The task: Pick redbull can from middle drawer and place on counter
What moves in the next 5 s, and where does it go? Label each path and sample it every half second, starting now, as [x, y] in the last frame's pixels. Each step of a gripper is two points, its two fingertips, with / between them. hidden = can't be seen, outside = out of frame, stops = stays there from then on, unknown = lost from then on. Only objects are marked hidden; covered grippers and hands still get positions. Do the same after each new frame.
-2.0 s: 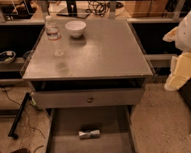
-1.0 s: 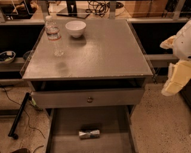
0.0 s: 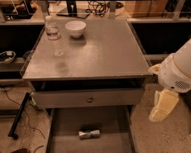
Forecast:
robot gripper: [153, 120]/[149, 71] [146, 126]/[141, 79] [138, 133]/[133, 87] [132, 138]/[127, 93] [130, 139]/[125, 95] [127, 139]/[123, 97] [124, 136]/[120, 97] [115, 145]/[115, 104] [112, 148]/[113, 106] [105, 144]/[107, 107] [103, 143]/[106, 108]

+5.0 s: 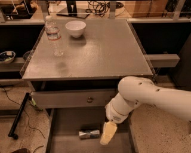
robot gripper: [103, 143]/[106, 108] [101, 145]/[106, 110] [101, 147]/[106, 112] [100, 146]/[104, 112] [97, 145]/[100, 112] [96, 146]/[99, 114] [93, 148]/[96, 117] [93, 150]/[97, 119] [91, 150]/[96, 118] [88, 148]/[95, 117] [85, 145]/[91, 115]

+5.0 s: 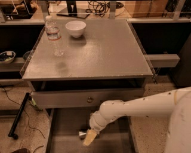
silver redbull can: [89, 134] [89, 134] [89, 134] [89, 134] [89, 134] [89, 134] [89, 134] [89, 134] [89, 135] [89, 136] [88, 138]
robot gripper: [85, 145]/[91, 115] [85, 145]/[91, 116] [85, 145]/[92, 117] [85, 146]/[92, 118] [87, 147]/[93, 120] [88, 148]/[95, 121] [85, 147]/[91, 121] [85, 145]/[89, 125] [85, 143]/[87, 128] [85, 141]/[86, 131] [85, 141]/[86, 134]

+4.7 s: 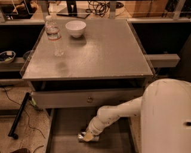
silver redbull can: [89, 137] [88, 139] [89, 138] [89, 136] [91, 133] [94, 132] [97, 129] [102, 125] [106, 120] [110, 112] [118, 100]
robot gripper: [86, 140]/[86, 132] [85, 142]/[86, 134] [85, 141]/[86, 133] [86, 138]/[87, 130] [87, 136]/[88, 127] [89, 135]/[91, 126] [93, 133]/[94, 123] [96, 128]/[98, 118] [100, 123]/[102, 112] [104, 115]/[106, 104] [110, 103]/[112, 92]

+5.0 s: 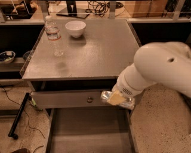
silver redbull can: [118, 100] [124, 93] [130, 86] [136, 78] [135, 65] [131, 56] [129, 54] [124, 51] [111, 49] [104, 50] [97, 53]
robot gripper: [110, 103]/[112, 92] [116, 96]/[118, 85] [121, 89]/[123, 78] [127, 81]/[129, 69] [126, 68]/[129, 57] [123, 59]/[125, 49] [121, 56]/[124, 47] [116, 54]/[119, 44] [105, 51]/[107, 42] [97, 52]/[100, 44] [91, 56]/[94, 47]

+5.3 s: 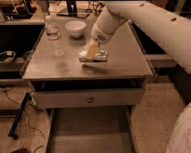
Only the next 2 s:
silver redbull can: [93, 56] [93, 58] [93, 60] [92, 61] [93, 59]
robot gripper: [88, 59]/[90, 50] [88, 60]/[90, 52] [88, 62]/[90, 54] [88, 64]/[90, 53] [87, 65]/[90, 49]

